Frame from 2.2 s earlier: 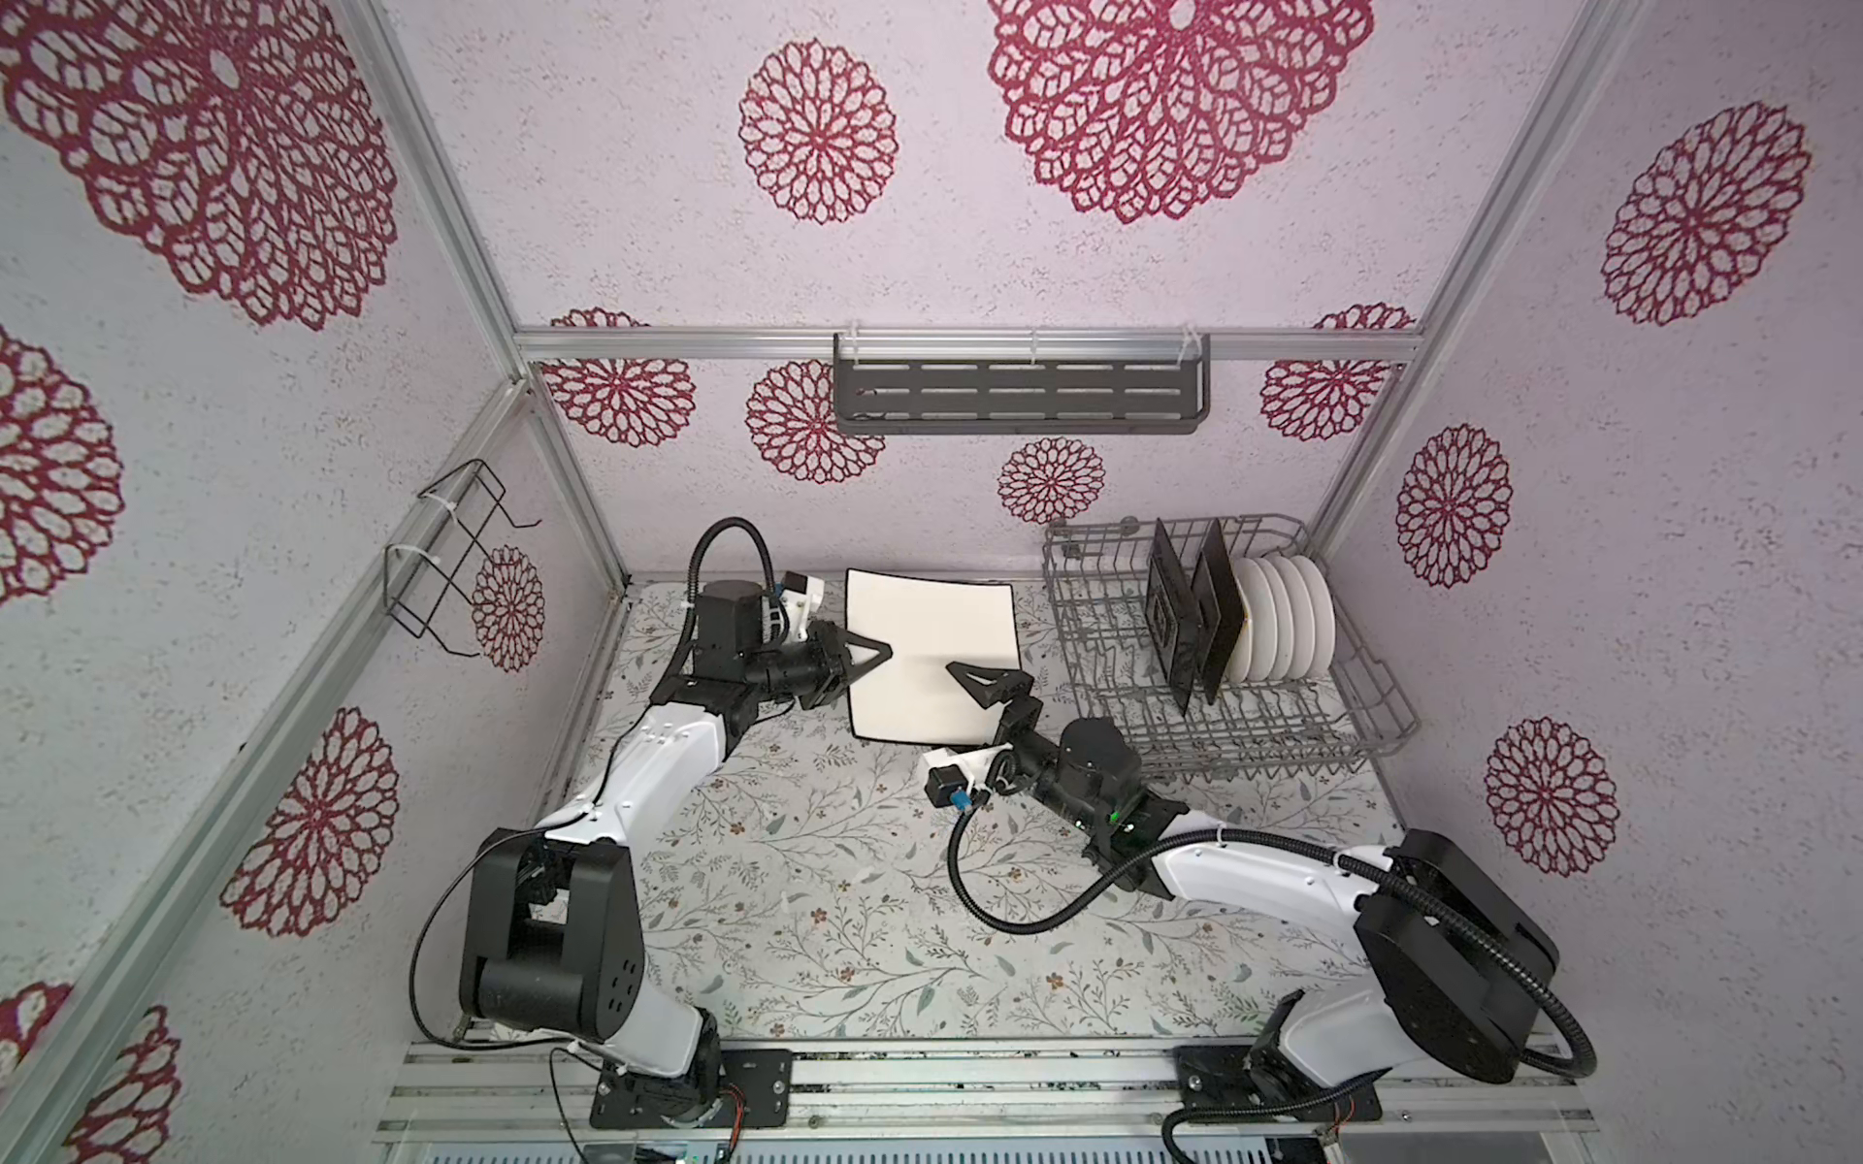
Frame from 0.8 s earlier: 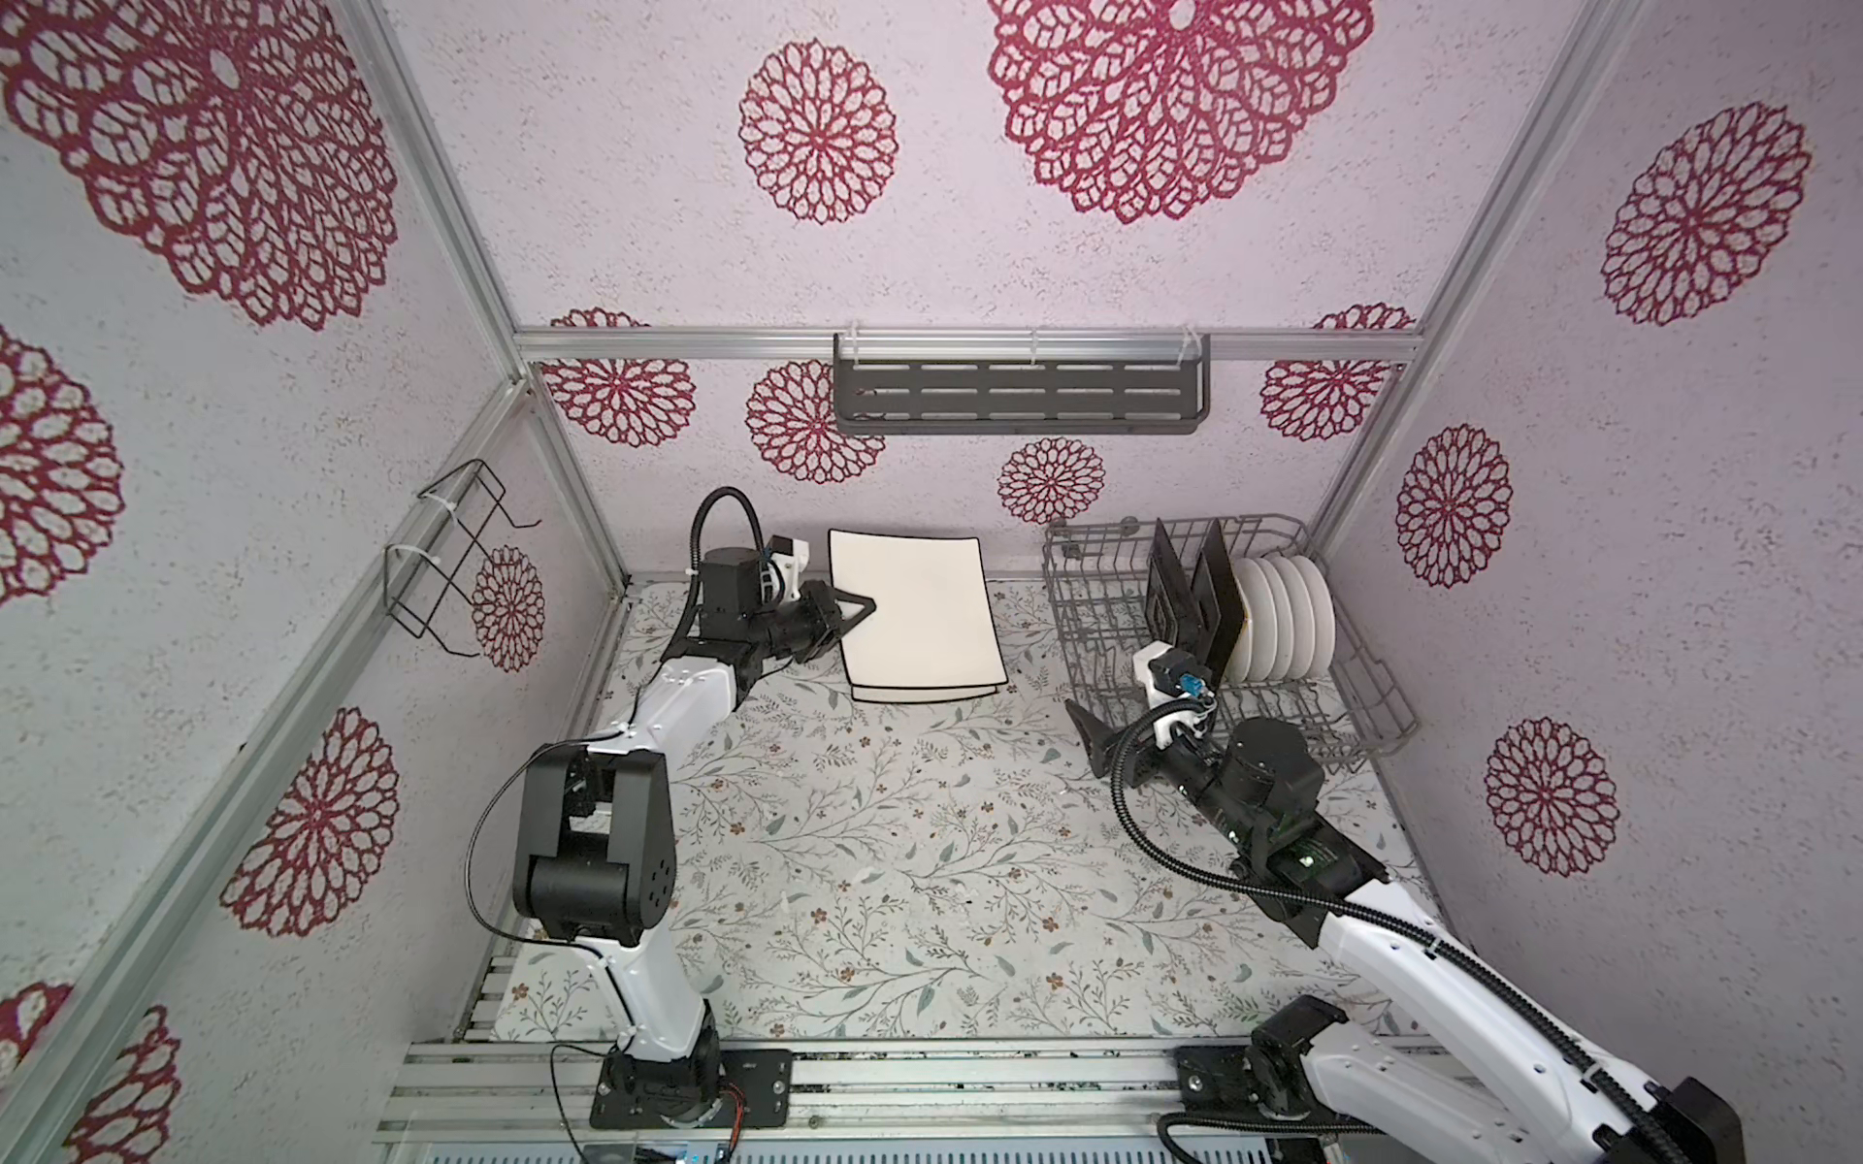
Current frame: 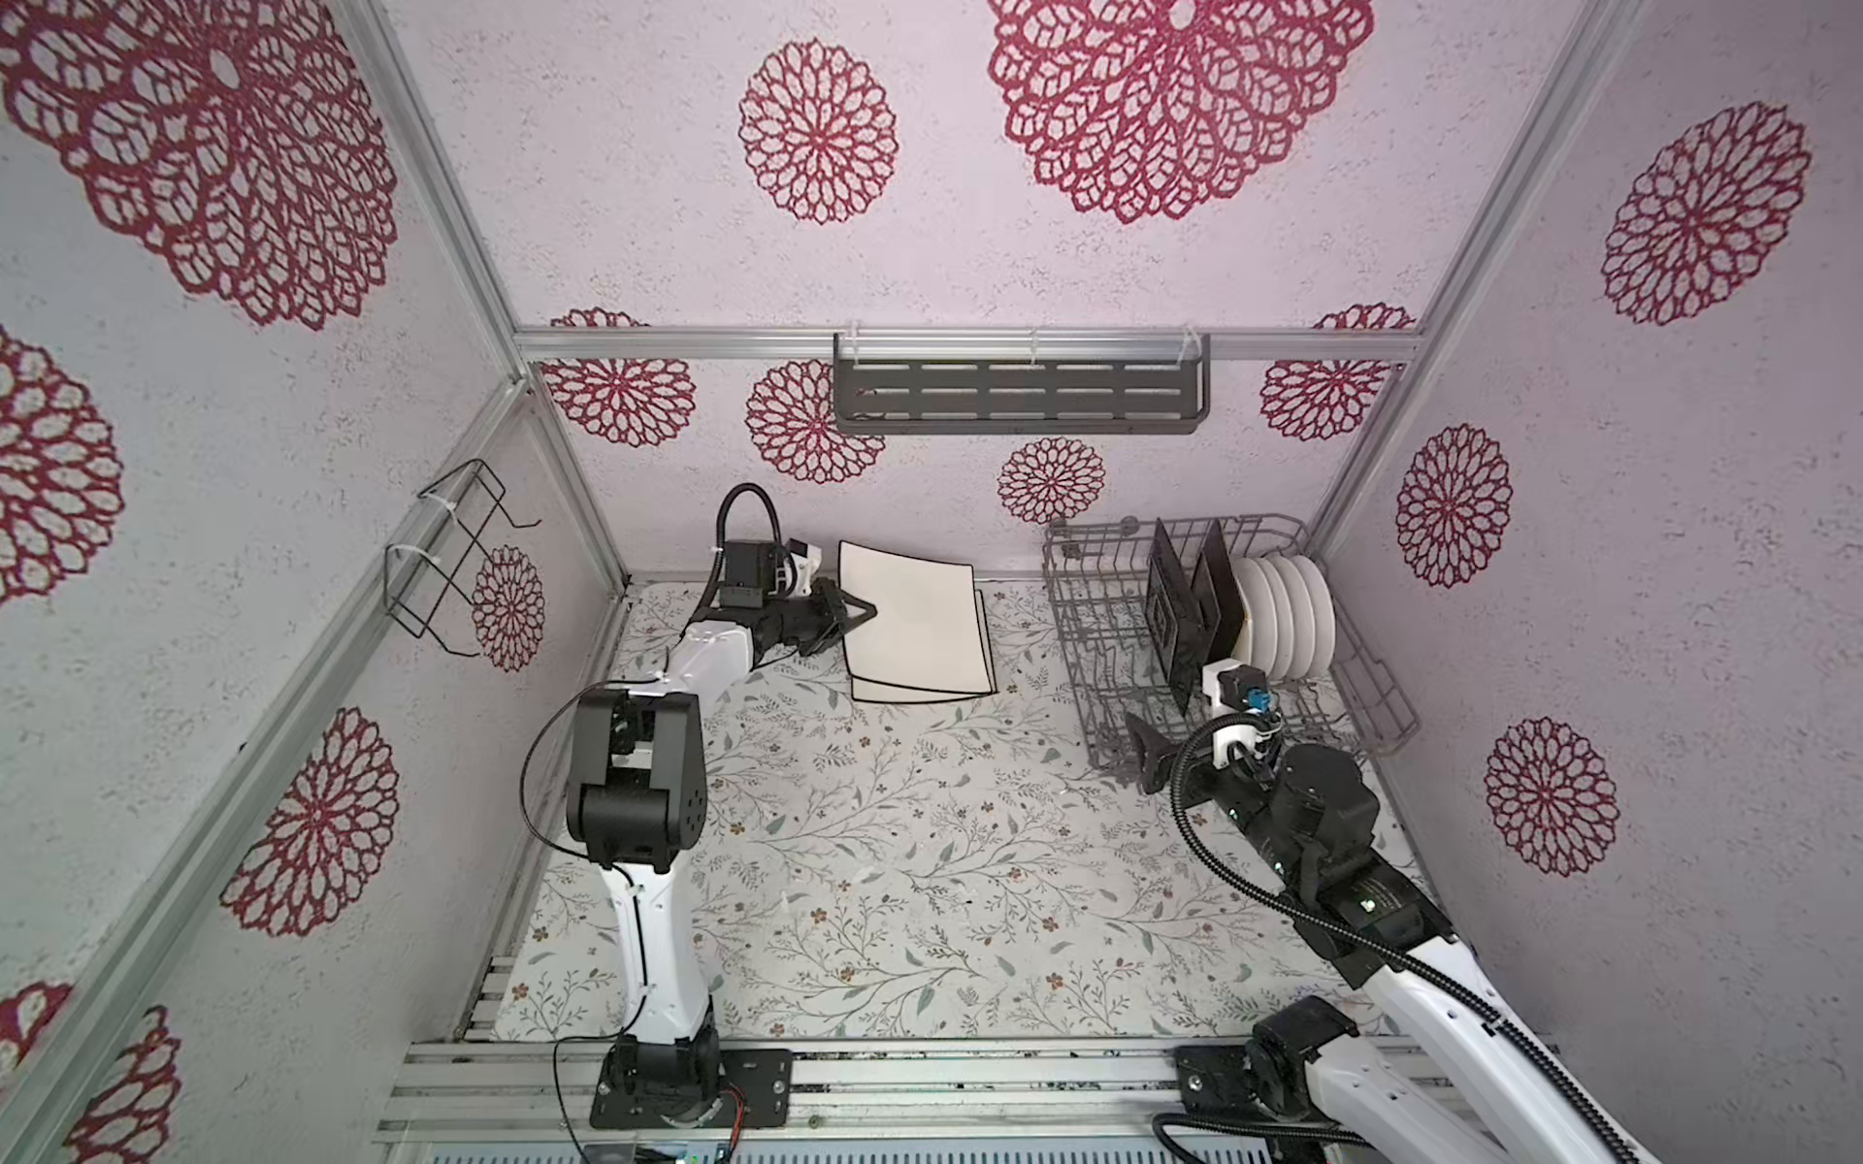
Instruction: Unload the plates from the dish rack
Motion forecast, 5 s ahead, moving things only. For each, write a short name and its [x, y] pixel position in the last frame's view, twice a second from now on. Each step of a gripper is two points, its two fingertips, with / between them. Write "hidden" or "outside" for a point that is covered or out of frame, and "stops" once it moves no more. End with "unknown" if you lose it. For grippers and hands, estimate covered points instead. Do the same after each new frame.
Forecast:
robot's left gripper: [866, 610]/[871, 605] [868, 601]/[873, 596] [867, 596]/[872, 591] [866, 596]/[870, 591] [866, 604]/[871, 598] [860, 616]/[864, 611] [859, 621]/[863, 615] [855, 642]/[862, 633] stops

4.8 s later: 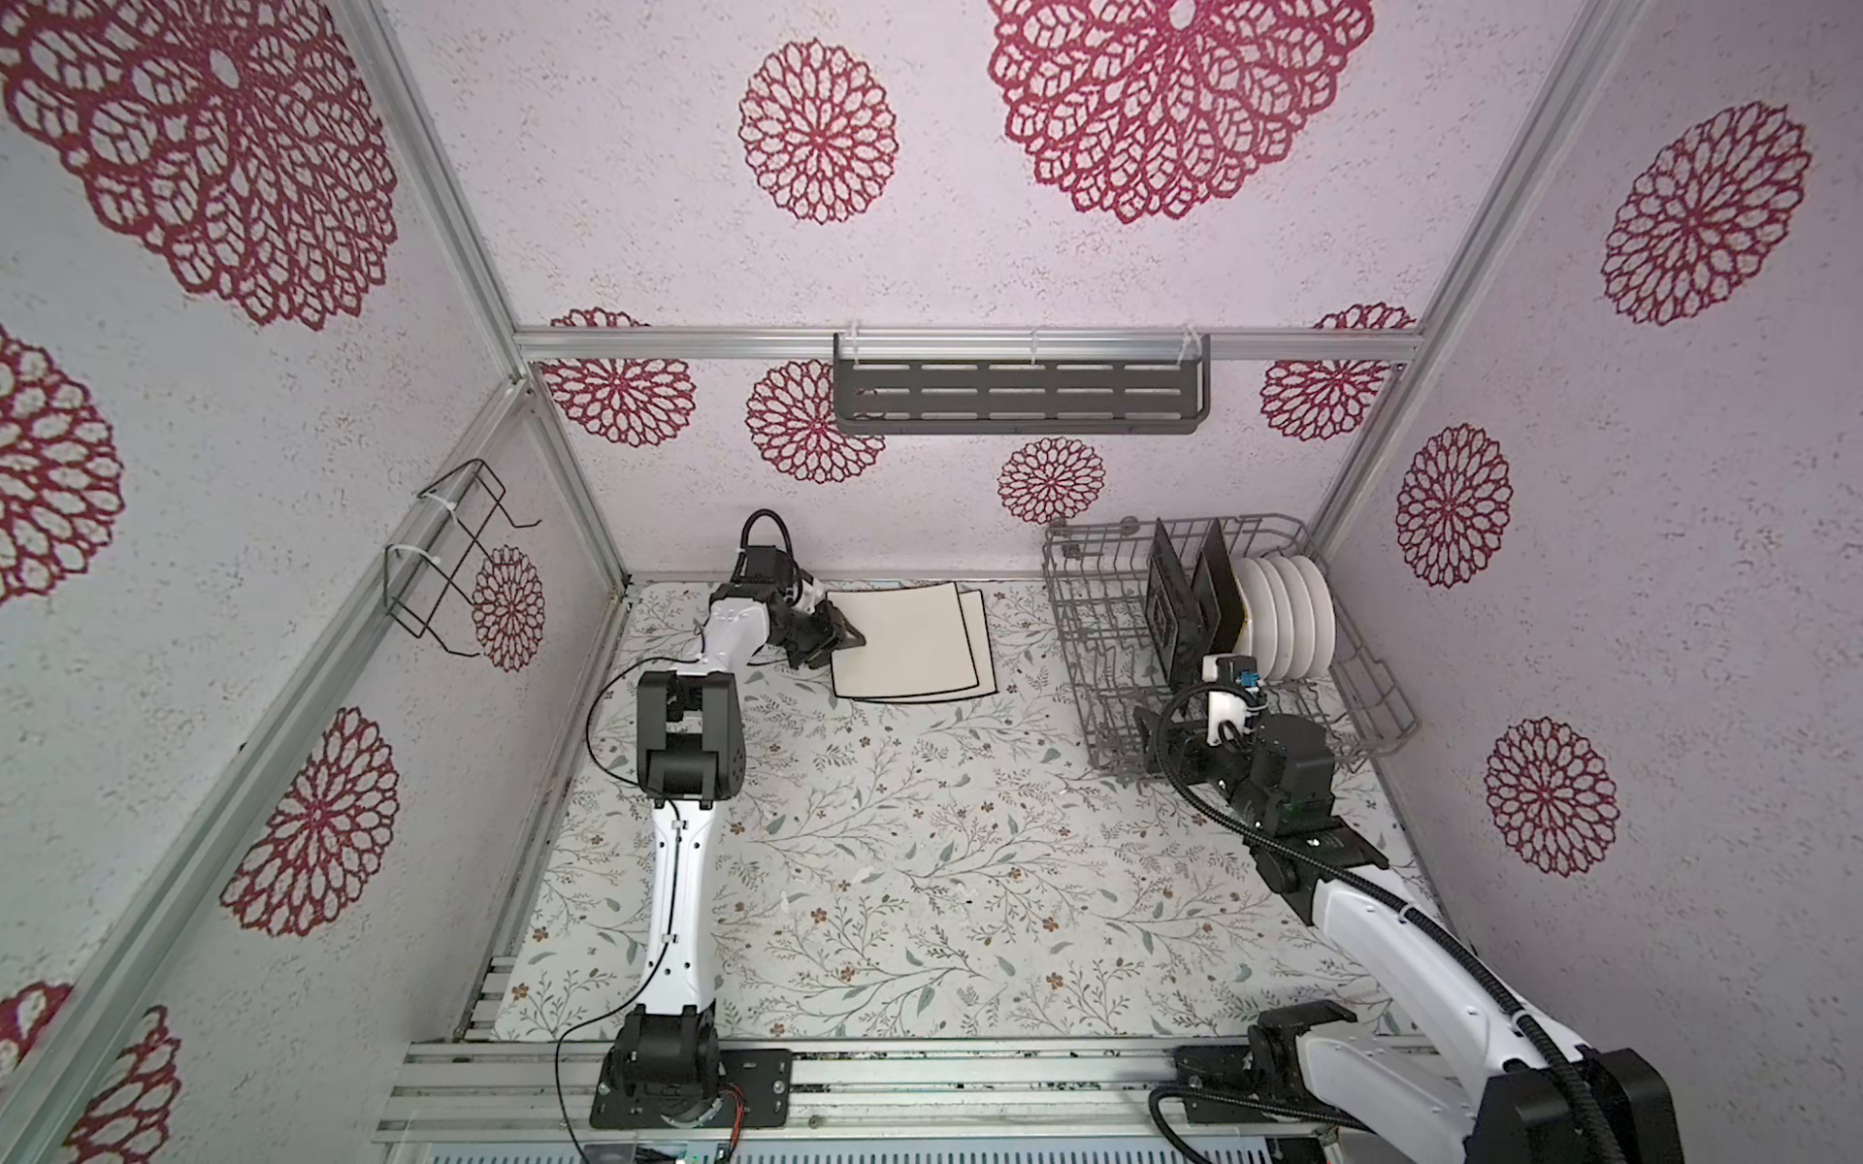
robot's left gripper: [847, 650]/[863, 638] [850, 650]/[870, 640] [854, 646]/[877, 639] [853, 644]/[879, 639] [850, 644]/[884, 640] [842, 646]/[897, 643] [820, 613]/[883, 614] [829, 614]/[901, 626] [855, 667]/[926, 698] [851, 687]/[922, 721] [854, 699]/[925, 734]
robot's right gripper: [1137, 711]/[1203, 703] [1136, 711]/[1202, 703] [1134, 713]/[1198, 705] [1133, 712]/[1197, 705] [1133, 712]/[1197, 705] [1139, 710]/[1206, 704] [1205, 687]/[1272, 684] [1185, 693]/[1243, 683] [1173, 687]/[1226, 671] [1147, 669]/[1195, 650] [1144, 650]/[1187, 635]

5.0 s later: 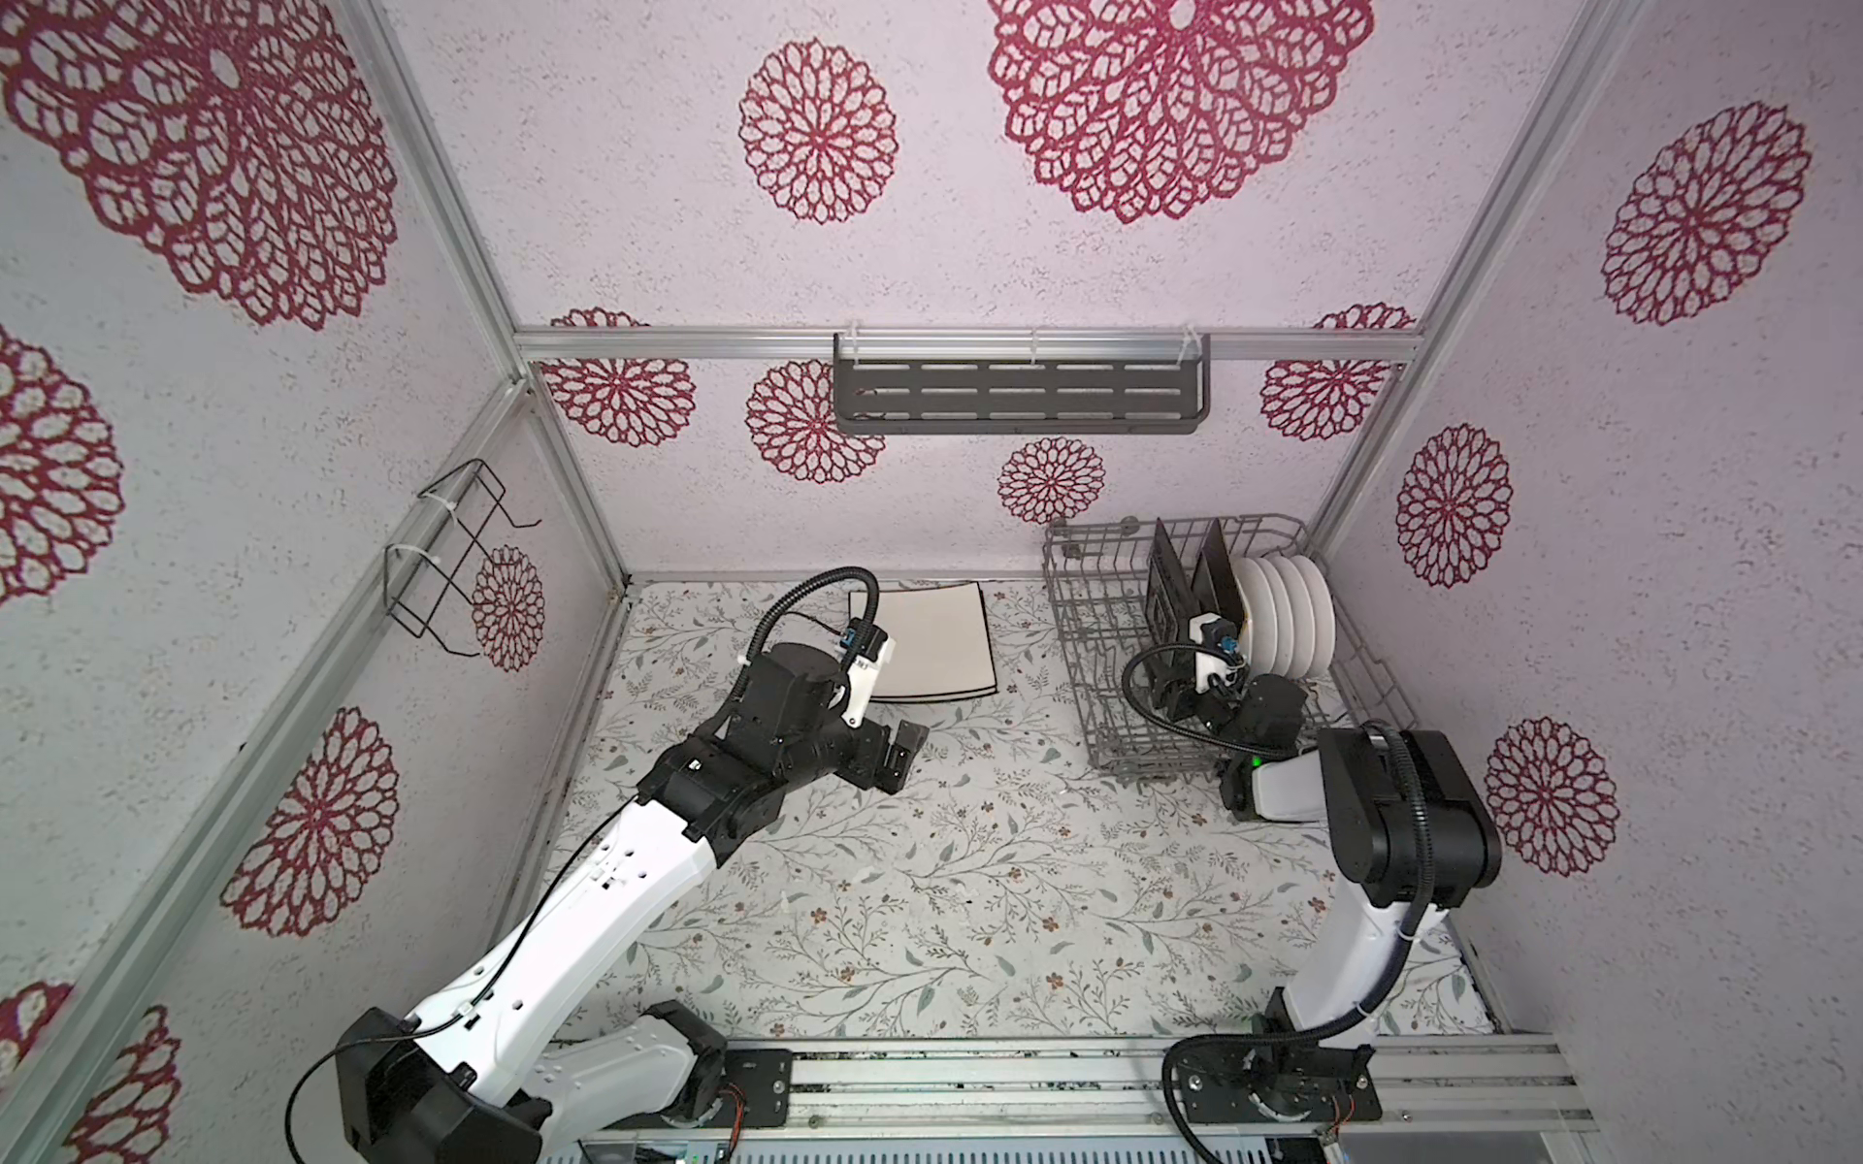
floral square plate: [1173, 614] [1173, 614] [1174, 612] [1178, 604] [1174, 600] [1147, 590] [1067, 590] [977, 611] [944, 640] [930, 637] [926, 632]
robot's left gripper: [853, 698]/[924, 733] [852, 707]/[924, 743] [851, 720]/[923, 755] [854, 730]/[924, 765] [858, 722]/[929, 757] [855, 709]/[927, 744] [826, 637]/[890, 652] [864, 632]/[905, 625] [881, 651]/[911, 632] [882, 655]/[900, 639] [885, 662]/[891, 653]
robot's right gripper: [1143, 652]/[1187, 637] [1150, 634]/[1177, 626] [1167, 628]/[1178, 625] [1174, 622]/[1184, 621] [1170, 616]/[1180, 614] [1153, 607]/[1163, 603] [1065, 625]/[1074, 617] [992, 650]/[999, 638] [945, 677]/[949, 665] [914, 681]/[915, 670] [908, 677]/[908, 667]

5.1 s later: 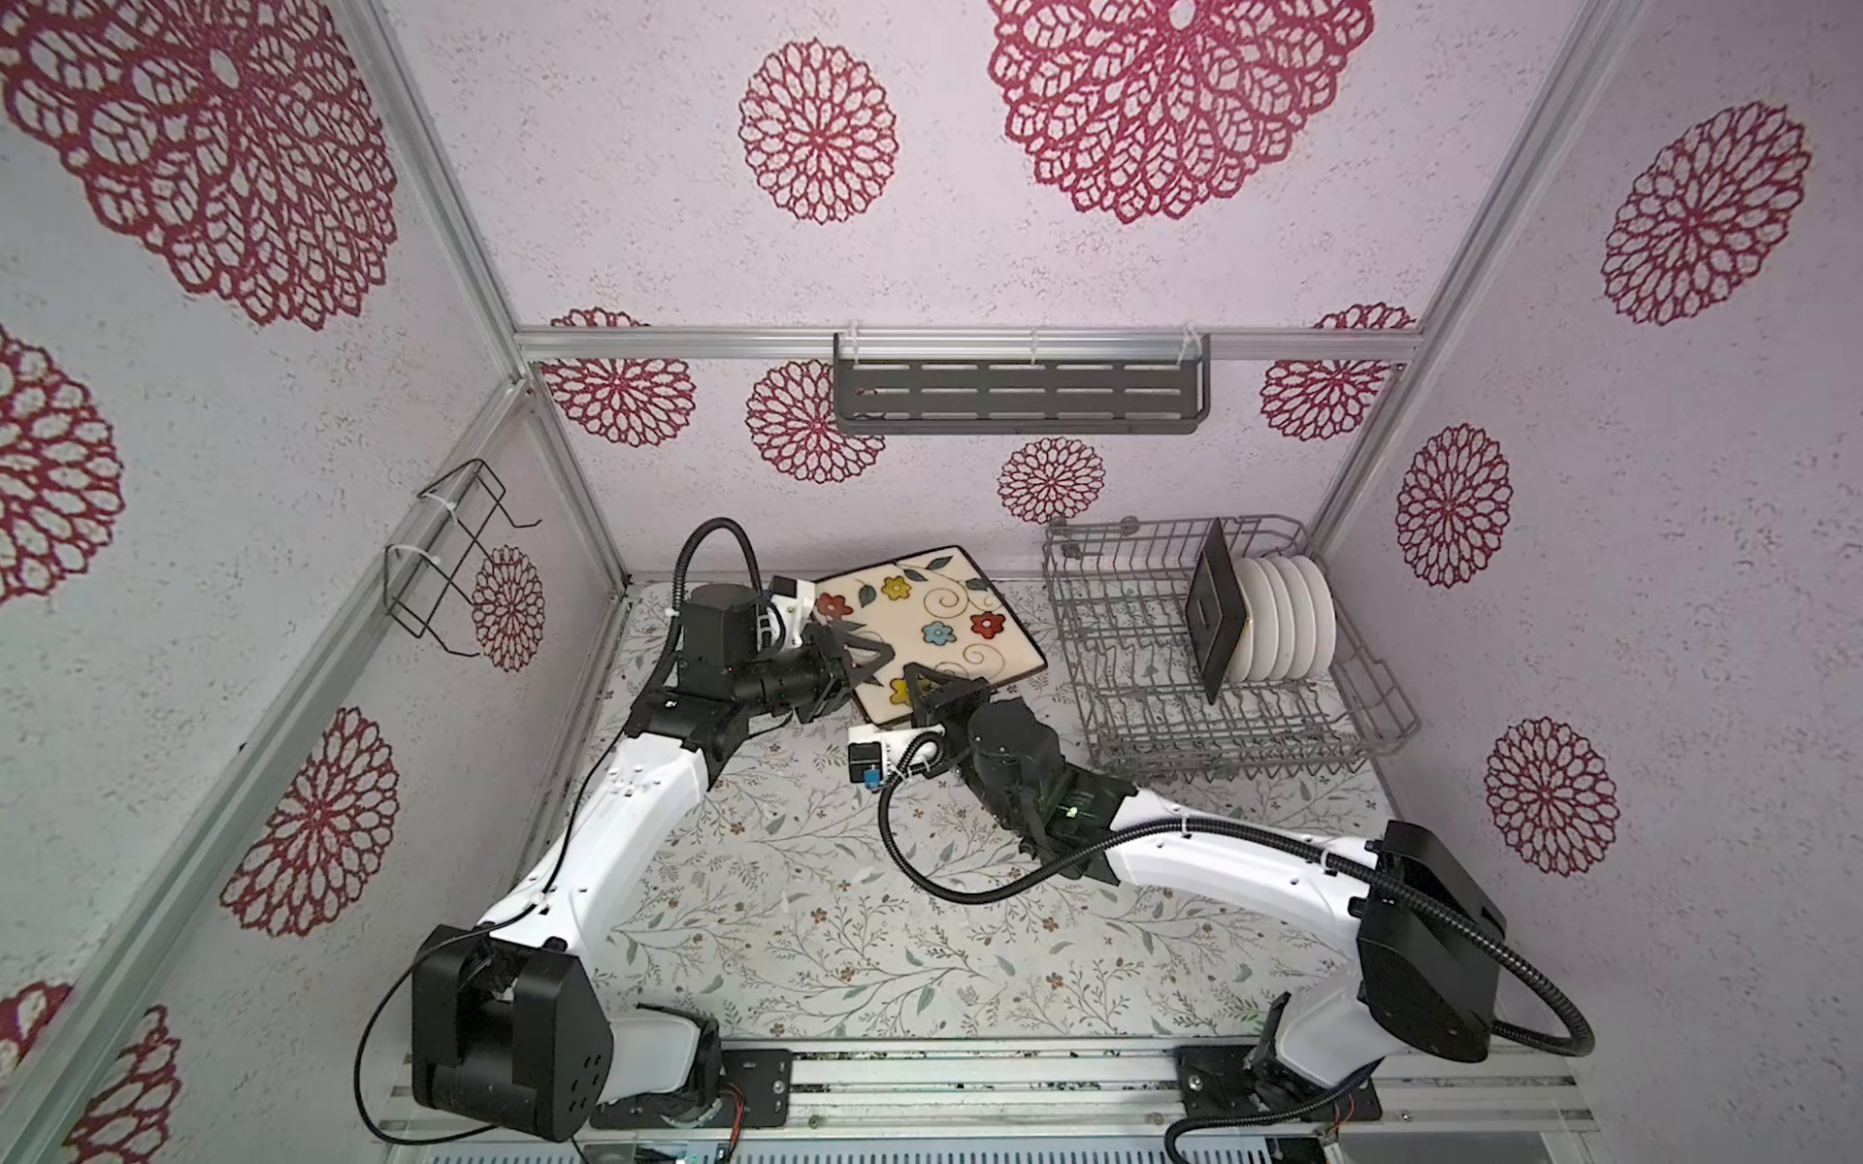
floral square plate: [926, 631] [934, 629] [939, 615] [922, 638] [915, 622] [903, 622] [897, 619] stops
robot's left gripper: [885, 662]/[891, 653] [888, 652]/[895, 644] [901, 637]/[908, 632] [882, 643]/[889, 639] [879, 620]/[886, 616] [866, 633]/[872, 628] stops
robot's right gripper: [908, 677]/[908, 667] [908, 683]/[909, 654] [943, 706]/[972, 631] [1090, 598]/[1177, 555] [1131, 629]/[1209, 612] [1141, 676]/[1209, 671] stops

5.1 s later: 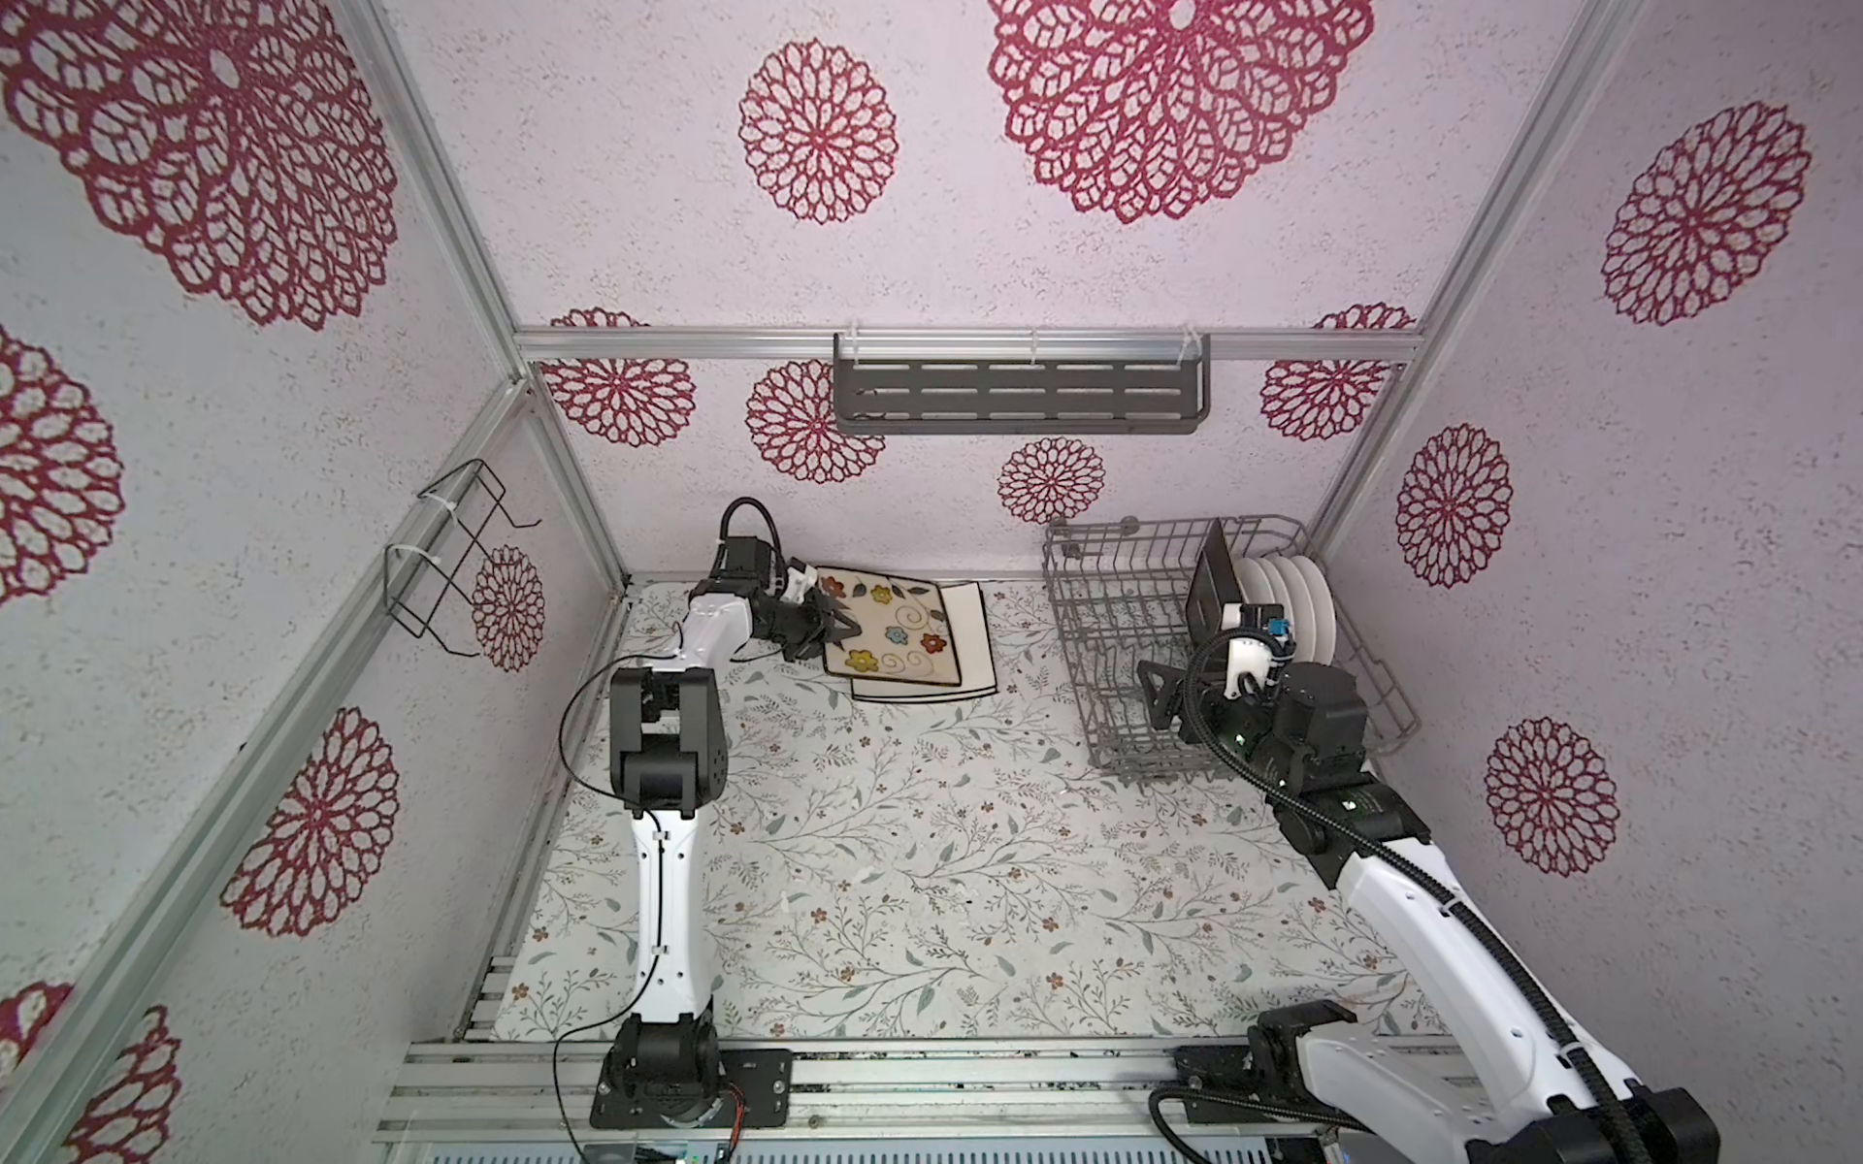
robot's left gripper: [852, 633]/[860, 626] [845, 652]/[860, 640] [843, 655]/[860, 643] [843, 656]/[864, 646] [845, 653]/[870, 646] [845, 648]/[873, 644] [845, 643]/[875, 642] [848, 630]/[878, 632] [848, 629]/[878, 630] [825, 598]/[886, 606] [808, 584]/[879, 600]
robot's right gripper: [1142, 666]/[1206, 664] [1141, 663]/[1205, 662] [1139, 664]/[1203, 662] [1136, 665]/[1199, 664] [1134, 673]/[1196, 672] [1134, 676]/[1195, 675] [1134, 678]/[1194, 677] [1131, 681]/[1190, 681] [1135, 680]/[1193, 681] [1174, 689]/[1246, 686] [1185, 693]/[1249, 685]

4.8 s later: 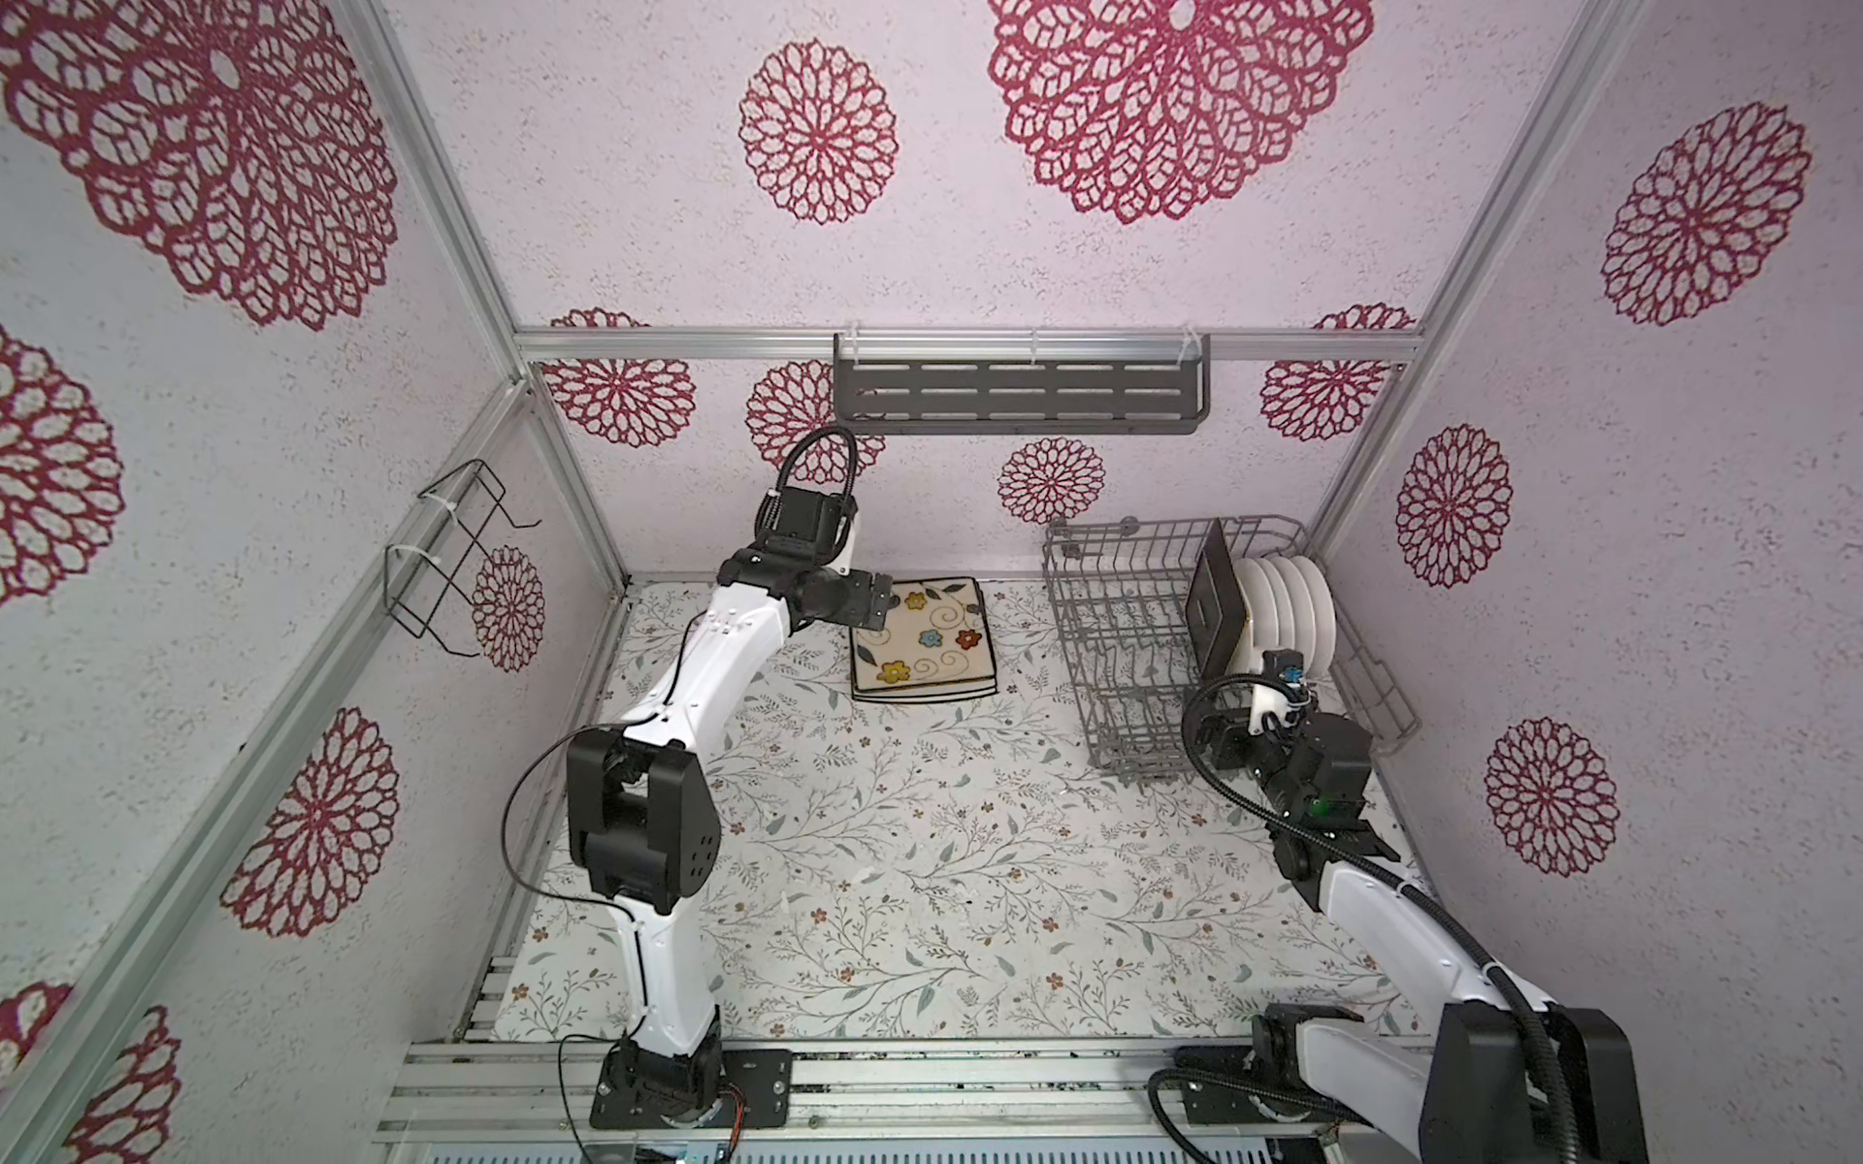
dark square plate: [1217, 608] [1217, 608] [1217, 608] [1214, 599] [1210, 591] [1210, 588] [1211, 588] [1211, 588] [1215, 588] [1186, 592] [1134, 599]
robot's left gripper: [816, 587]/[883, 599] [788, 589]/[865, 611] [776, 616]/[854, 648] [770, 640]/[848, 671] [767, 641]/[845, 671] [769, 645]/[846, 675] [774, 647]/[849, 678] [777, 650]/[851, 681] [779, 650]/[852, 680] [778, 654]/[852, 684] [762, 649]/[842, 677]
robot's right gripper: [1187, 692]/[1259, 685] [1181, 688]/[1241, 679] [1184, 665]/[1237, 657] [1188, 650]/[1230, 644] [1193, 635]/[1226, 632] [1186, 619]/[1225, 617] [1183, 604]/[1220, 604] [1193, 606]/[1208, 606] stops

